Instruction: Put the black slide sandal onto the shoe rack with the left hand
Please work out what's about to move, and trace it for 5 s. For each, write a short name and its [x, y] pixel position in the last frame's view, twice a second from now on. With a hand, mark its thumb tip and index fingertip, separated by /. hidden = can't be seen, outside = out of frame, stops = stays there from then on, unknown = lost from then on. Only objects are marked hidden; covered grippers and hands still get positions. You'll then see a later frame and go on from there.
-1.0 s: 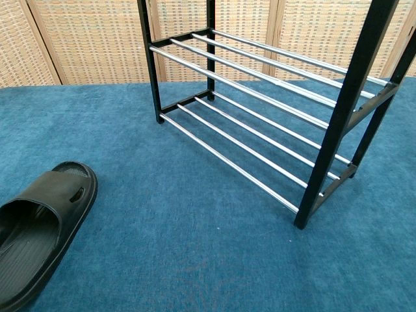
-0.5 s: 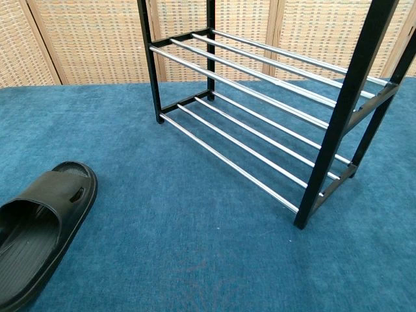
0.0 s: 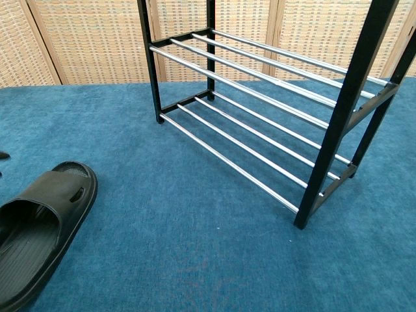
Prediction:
black slide sandal: [38, 231] [38, 231] [37, 231] [34, 232] [53, 199] [122, 168] [187, 168] [231, 161] [255, 163] [279, 171] [286, 165]
five-fingered robot hand: [0, 179]/[9, 156] [0, 211]/[44, 195] [0, 230]/[65, 220] [0, 244]/[57, 235] [3, 211]/[74, 201] [73, 189]/[134, 179] [138, 187]/[206, 179] [176, 187]/[257, 172] [201, 187]/[282, 175] [224, 195]/[308, 187] [233, 187]/[318, 180]

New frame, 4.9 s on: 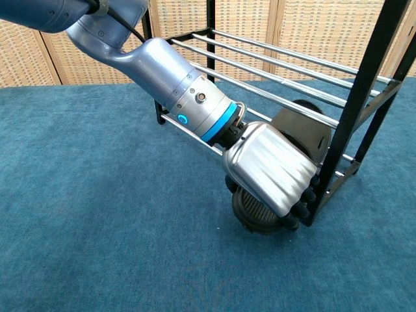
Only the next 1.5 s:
five-fingered robot hand: [234, 190]/[317, 182] [230, 175]/[322, 174] [214, 165]/[311, 164] [192, 164]/[292, 157]

